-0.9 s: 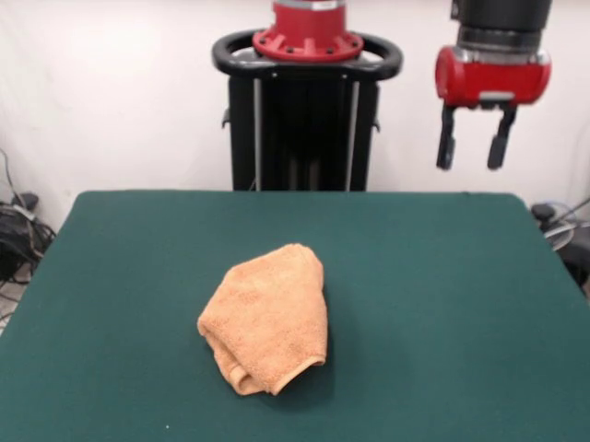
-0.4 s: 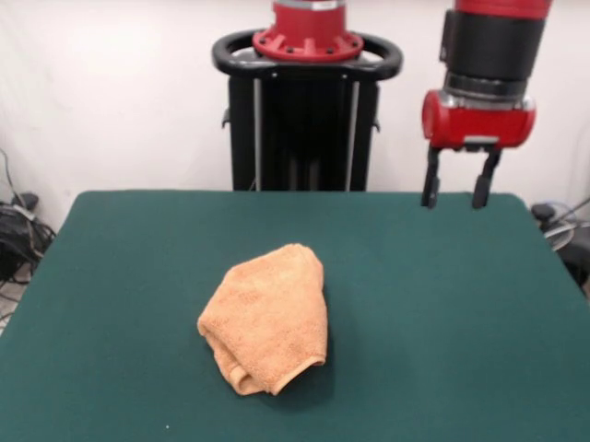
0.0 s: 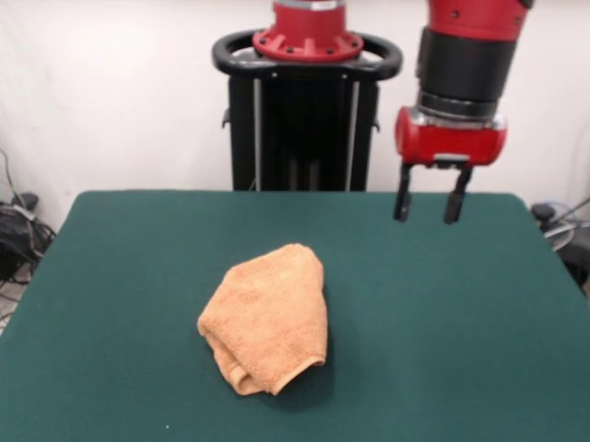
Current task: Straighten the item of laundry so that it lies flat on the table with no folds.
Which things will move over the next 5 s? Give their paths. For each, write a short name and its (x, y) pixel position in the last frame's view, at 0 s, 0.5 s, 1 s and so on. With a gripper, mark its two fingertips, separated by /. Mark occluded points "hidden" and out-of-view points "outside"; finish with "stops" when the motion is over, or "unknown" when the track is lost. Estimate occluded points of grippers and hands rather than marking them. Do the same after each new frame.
gripper: (449, 217)/(416, 216) (383, 231)/(348, 228) (332, 256)/(296, 252) (323, 286)/(287, 282) (322, 303)/(287, 300) (321, 302)/(286, 299) (335, 302)/(300, 300) (340, 310)/(308, 309) (365, 308)/(333, 308) (382, 301)/(350, 301) (417, 262)/(383, 261)

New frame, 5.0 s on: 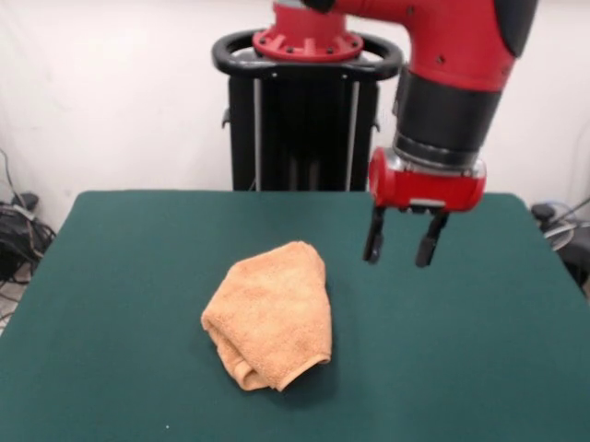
orange towel: (273, 315) (273, 315) (273, 315) (273, 315) (273, 315) (269, 315) (264, 320) (265, 314) (264, 289) (273, 261) (287, 261)
gripper: (417, 262)/(383, 261) (397, 256)/(361, 253) (395, 262)/(360, 260) (378, 274)/(345, 272) (346, 289)/(313, 286) (310, 333)/(277, 329) (294, 355)/(262, 351) (284, 341)/(284, 341) (296, 289)/(296, 289) (293, 226)/(293, 226) (294, 178)/(294, 178)

